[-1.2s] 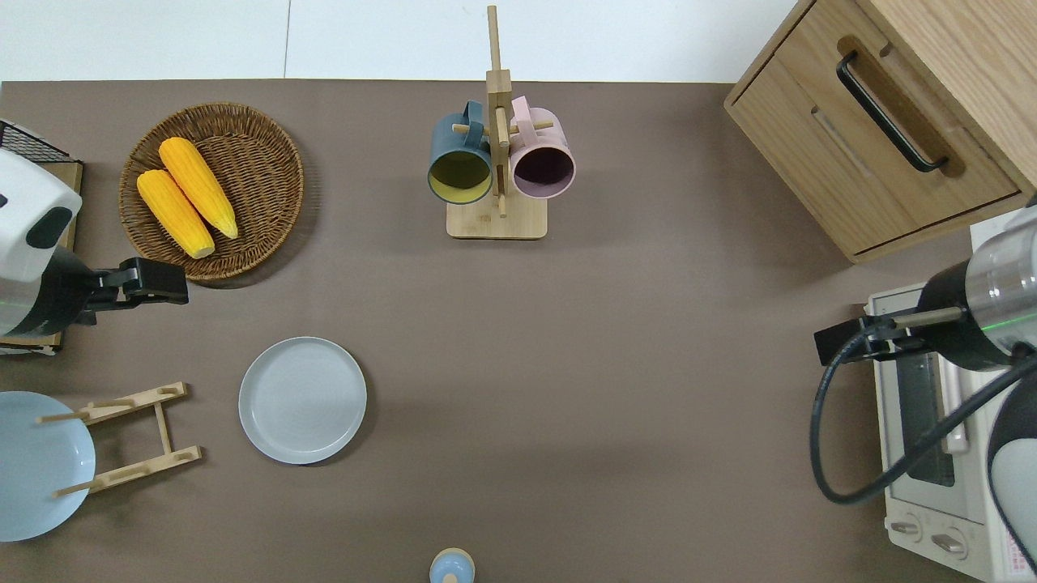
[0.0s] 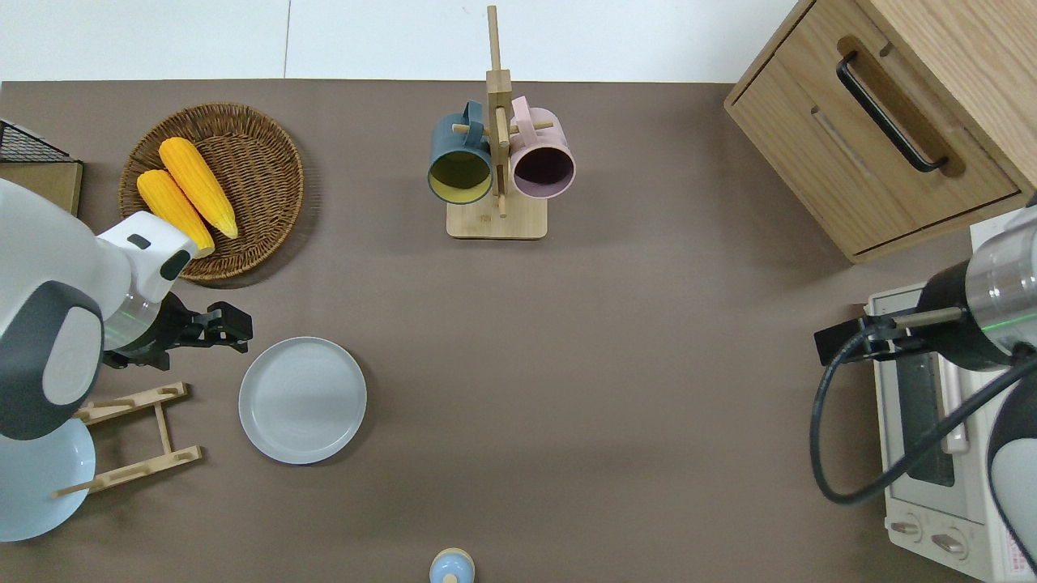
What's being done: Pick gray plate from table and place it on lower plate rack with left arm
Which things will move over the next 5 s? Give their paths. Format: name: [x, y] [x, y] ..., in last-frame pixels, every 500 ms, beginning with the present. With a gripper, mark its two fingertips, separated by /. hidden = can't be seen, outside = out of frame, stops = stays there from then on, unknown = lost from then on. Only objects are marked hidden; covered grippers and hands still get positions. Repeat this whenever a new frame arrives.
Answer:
gray plate: [303, 400] [303, 400] [303, 400] [305, 397] [306, 391] [296, 370] [267, 360] [195, 381] [140, 408] [121, 427] [102, 445]
robot's left gripper: [242, 346]/[171, 362] [263, 371]/[198, 384] [275, 386]/[213, 399] [274, 397]/[230, 406] [253, 399]/[247, 400] [238, 378]/[235, 378] [207, 374]/[204, 374] [141, 388]/[138, 389] [30, 438]/[26, 439] [10, 466]/[6, 467] [24, 459]/[20, 459]

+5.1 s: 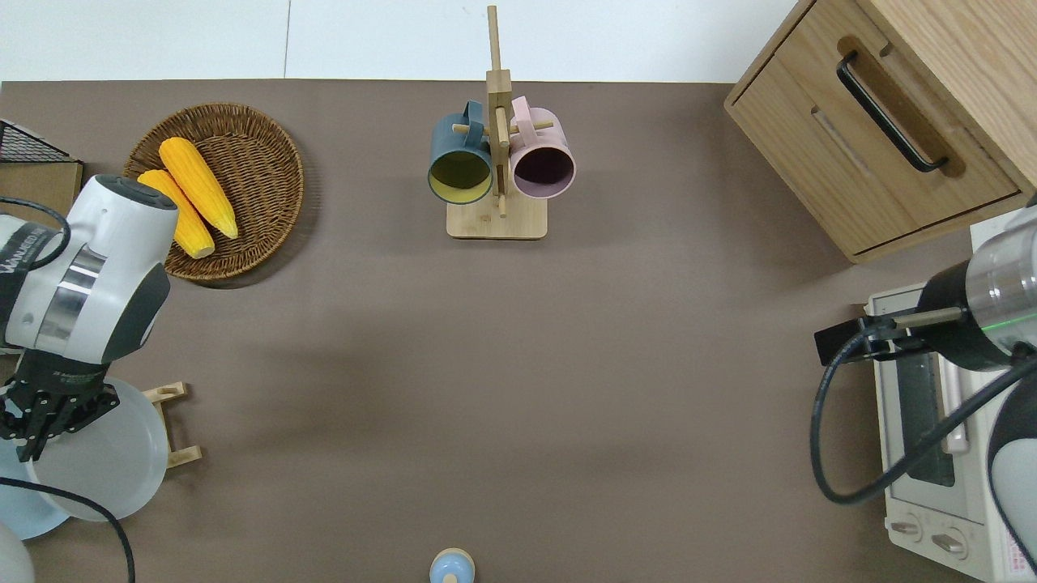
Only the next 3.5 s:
gray plate: [97, 450] [103, 447] [117, 440] stops
robot's left gripper: [30, 456]/[27, 457] [39, 453]/[35, 454] [64, 437]/[59, 438] [111, 422]/[56, 431] [160, 390]/[73, 413] [205, 340]/[120, 366] [191, 302]/[101, 336] [185, 292]/[89, 325]

